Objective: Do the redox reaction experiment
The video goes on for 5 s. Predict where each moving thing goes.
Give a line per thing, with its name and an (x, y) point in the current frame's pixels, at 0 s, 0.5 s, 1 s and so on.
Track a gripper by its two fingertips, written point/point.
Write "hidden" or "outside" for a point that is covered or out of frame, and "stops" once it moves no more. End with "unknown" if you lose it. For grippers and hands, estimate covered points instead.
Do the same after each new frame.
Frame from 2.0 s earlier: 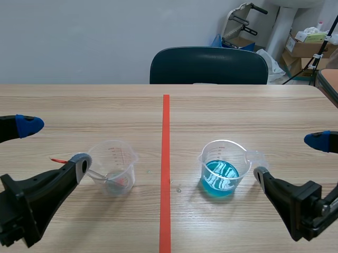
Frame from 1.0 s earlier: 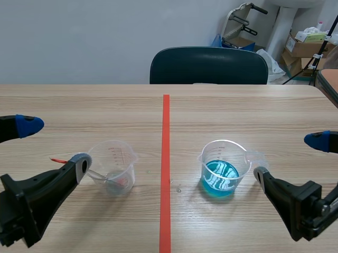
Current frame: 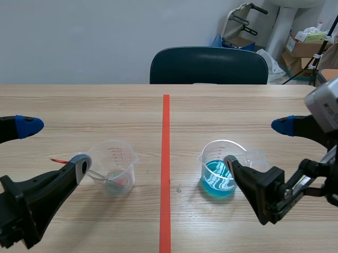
metal strip with red tab: (93, 174) (93, 174) (93, 174) (93, 174) (93, 174) (93, 174) (93, 174) (94, 172) (97, 166) (99, 158) (98, 132)
robot's left gripper: (41, 131)/(82, 162) (0, 143)/(44, 184) outside outside outside outside outside stops
robot's right gripper: (231, 154)/(275, 123) (193, 160)/(234, 122) (149, 169)/(187, 120) (114, 175)/(147, 115) (72, 197)/(101, 127) (55, 187)/(85, 123) (49, 169)/(80, 110) (57, 158)/(77, 118) (67, 140)/(69, 135) (74, 131)/(75, 130) (76, 95)/(77, 94)

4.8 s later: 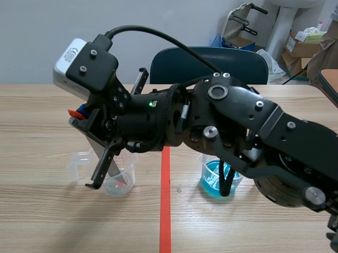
metal strip with red tab: (100, 149) (95, 106) (92, 96) (91, 92) stops
robot's right gripper: (75, 115)/(76, 114) (68, 57)/(69, 56) (59, 39)/(60, 38) (58, 35)/(59, 34) stops

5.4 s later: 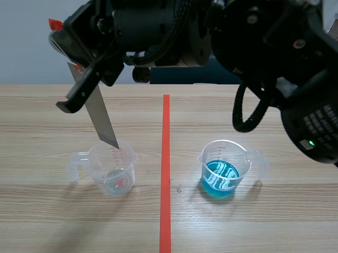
metal strip with red tab: (90, 92) (129, 81) (190, 76) (222, 86) (242, 98) (242, 104) (241, 108) (240, 106) (239, 107) stops
robot's right gripper: (57, 34)/(58, 33) (110, 27)/(111, 27) (185, 20)/(186, 19) (221, 47)/(222, 46) (236, 51)/(236, 50) (232, 62)/(232, 61) (233, 64)/(233, 63) (232, 61)/(232, 59) stops

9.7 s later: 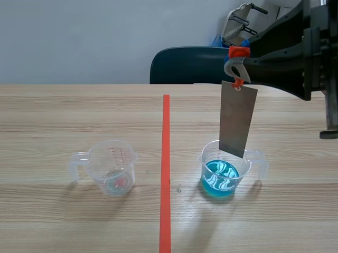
robot's left gripper: outside outside (80, 136)/(80, 136) (132, 142)/(132, 142) (166, 136)/(166, 136) (198, 141)/(198, 141) (199, 143)/(199, 143) (194, 146)/(194, 146) (167, 147)/(167, 147) (133, 150)/(153, 171) (117, 166)/(155, 225)

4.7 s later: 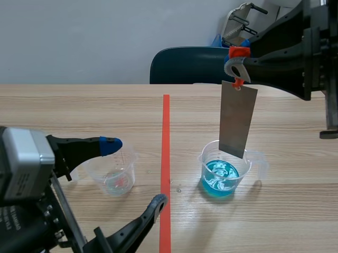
robot's left gripper: (120, 151)/(160, 200) (112, 162)/(151, 218) (109, 159)/(148, 212) stops

